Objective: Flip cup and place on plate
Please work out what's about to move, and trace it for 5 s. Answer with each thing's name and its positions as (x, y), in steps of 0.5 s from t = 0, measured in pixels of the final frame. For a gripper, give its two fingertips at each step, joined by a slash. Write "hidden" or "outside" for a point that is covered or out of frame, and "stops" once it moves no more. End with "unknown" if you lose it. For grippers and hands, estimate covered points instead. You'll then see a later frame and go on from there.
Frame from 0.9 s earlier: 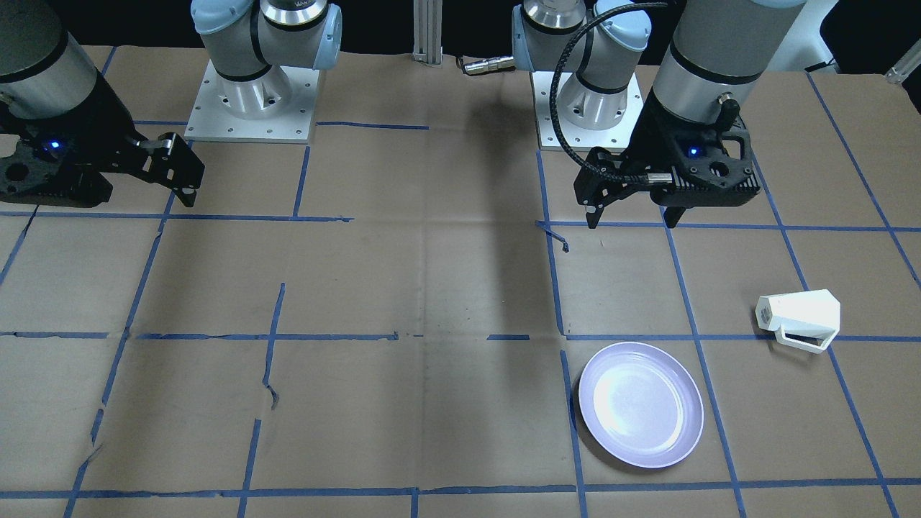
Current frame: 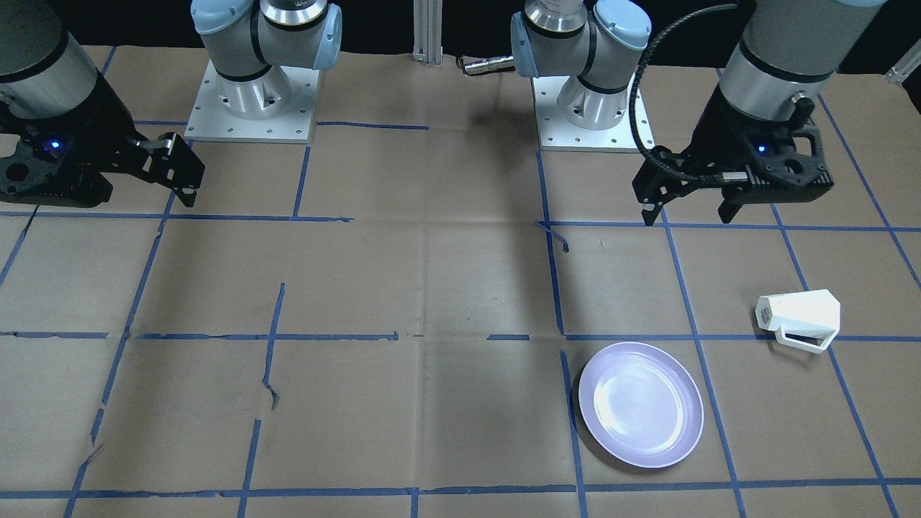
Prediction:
white faceted cup: (799, 317) (799, 317) (799, 317) (799, 317) (799, 317) (799, 317) (799, 317) (800, 313) (802, 308) (802, 304) (762, 330)
robot's left gripper: (718, 219)/(648, 220) (839, 215)/(771, 213) (917, 224)/(860, 214) outside/(920, 248) outside/(902, 272) (875, 313)/(860, 293) (838, 317)/(833, 294) (812, 311)/(812, 292) (814, 300)/(813, 296) (818, 290)/(817, 288) (773, 308)/(770, 305)

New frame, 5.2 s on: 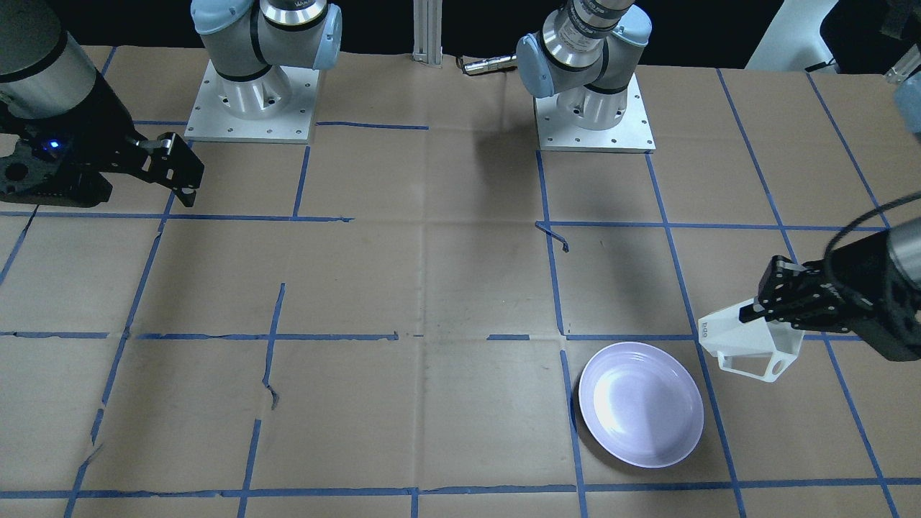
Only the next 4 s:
white faceted cup: (748, 338) (699, 363) (660, 384) (652, 391) stops
robot's left gripper: (748, 318)/(745, 315) (675, 351)/(670, 349) (640, 366)/(636, 365) (631, 380)/(627, 379) (648, 386)/(614, 376) (664, 357)/(599, 342) (641, 253)/(567, 243) (640, 198)/(569, 191) (648, 184)/(578, 181)

